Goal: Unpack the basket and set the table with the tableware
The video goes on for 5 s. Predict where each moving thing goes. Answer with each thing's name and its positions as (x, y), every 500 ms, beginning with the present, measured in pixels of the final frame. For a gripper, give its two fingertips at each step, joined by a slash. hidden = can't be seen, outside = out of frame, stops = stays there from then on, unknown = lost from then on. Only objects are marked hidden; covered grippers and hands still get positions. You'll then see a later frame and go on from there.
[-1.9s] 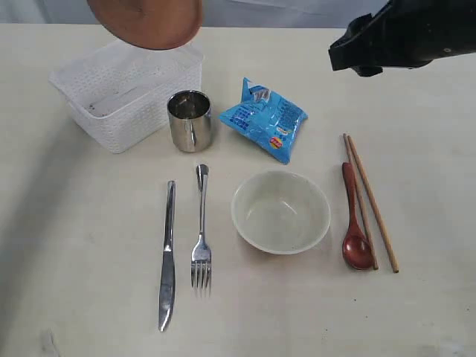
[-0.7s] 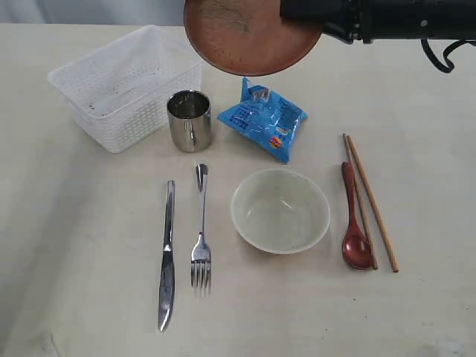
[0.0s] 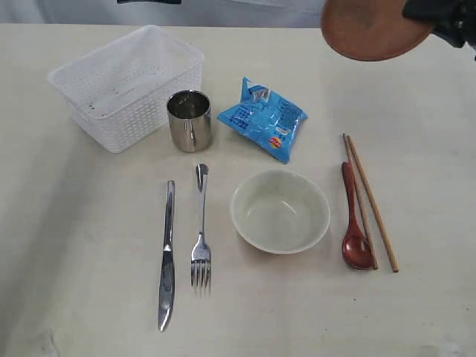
brown round plate: (379, 18) (358, 84) (341, 100) (329, 104) (325, 106) (308, 103) (307, 106) stops
blue chip bag: (264, 120) (264, 120) (260, 120) (255, 120) (254, 120) (248, 121) (247, 122) (247, 123) (246, 125) (245, 127) (254, 115)
robot's left gripper: outside (194, 10)/(205, 5) (186, 40)/(197, 37) (186, 40)/(197, 37) (186, 40)/(197, 38) (185, 42)/(196, 40) (184, 43)/(195, 42) (175, 56)/(186, 56) (170, 53)/(181, 54) (150, 46)/(161, 46) (151, 47)/(161, 46)
robot's right gripper: (401, 10)/(405, 19) (378, 89)/(381, 96) (347, 93)/(352, 99) (344, 97)/(354, 107) (349, 95)/(362, 106) (330, 90)/(341, 102) (348, 81)/(360, 92) (241, 109)/(267, 103) (216, 111)/(244, 97) (220, 128)/(245, 117) (228, 123)/(233, 121)

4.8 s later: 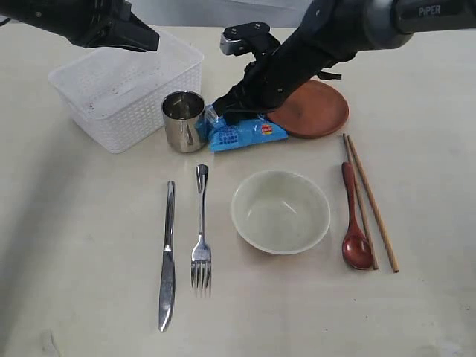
blue chip bag: (243, 127) (271, 97) (299, 66) (306, 76) (308, 95) (307, 100) stops
robot's right gripper: (224, 126)/(239, 120) (231, 118)/(231, 118) (269, 65)/(270, 65) (306, 80)/(307, 80) (290, 89)/(318, 84) (306, 74)/(306, 74) (304, 92)/(304, 92) (359, 67)/(359, 67) (370, 182)/(373, 182) (360, 185)/(383, 183) (363, 188)/(387, 186)

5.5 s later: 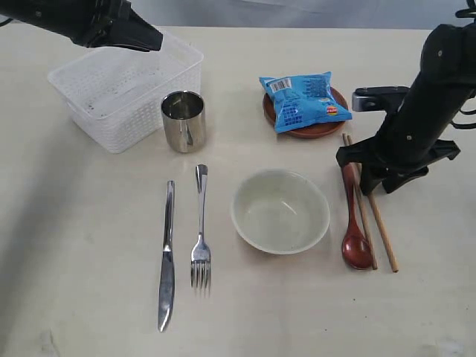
wooden chopstick: (373, 204) (390, 183) (350, 175) (277, 198) (271, 204) stops
robot's right gripper: (362, 192)/(386, 190) (385, 189)/(389, 189) (333, 158)/(337, 158) (266, 188)/(271, 188) (265, 188)/(270, 188) (255, 182)/(284, 187) (350, 142)/(382, 144) (358, 198)/(388, 199) (353, 199)/(382, 200) (353, 194)/(381, 195) (357, 209)/(386, 210)

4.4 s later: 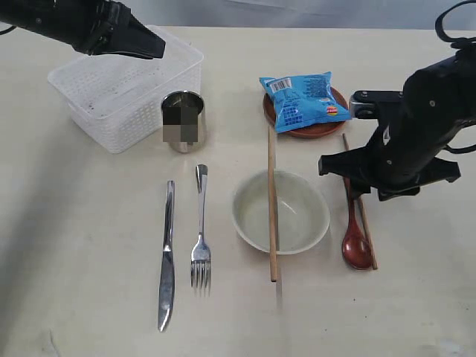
wooden chopstick: (360, 202) (362, 202) (364, 202) (374, 186) (391, 160) (315, 166) (289, 194) (290, 194) (291, 189) stops
robot's right gripper: (351, 193)/(380, 195) (357, 207)/(386, 208) (356, 209)/(385, 210) (375, 219)/(379, 219) (389, 187)/(393, 187) (308, 185)/(312, 185) (287, 214)/(292, 214) (288, 213)/(292, 213) (287, 207)/(297, 207) (261, 178)/(301, 180) (259, 199)/(305, 199)

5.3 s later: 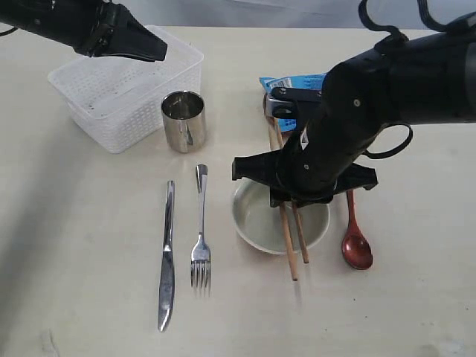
robot's left gripper: (160, 57)/(169, 56) (160, 57)/(169, 56) (160, 57)/(169, 57) (165, 57)/(166, 57) (130, 45)/(130, 45) (86, 35)/(86, 35) (84, 33)/(84, 33) (83, 33)/(83, 33) outside outside outside
robot's right gripper: (271, 201)/(294, 203) (272, 201)/(291, 205) (263, 204)/(299, 210) (302, 123)/(343, 119) (377, 103)/(377, 103) (371, 124)/(371, 124) stops

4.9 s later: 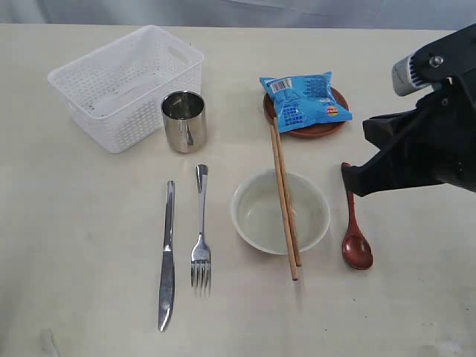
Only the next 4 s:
robot's right gripper: (371, 126)/(371, 126) (372, 127)/(372, 127) (372, 127)/(372, 127) (372, 127)/(372, 127) (372, 127)/(372, 127) outside outside outside outside

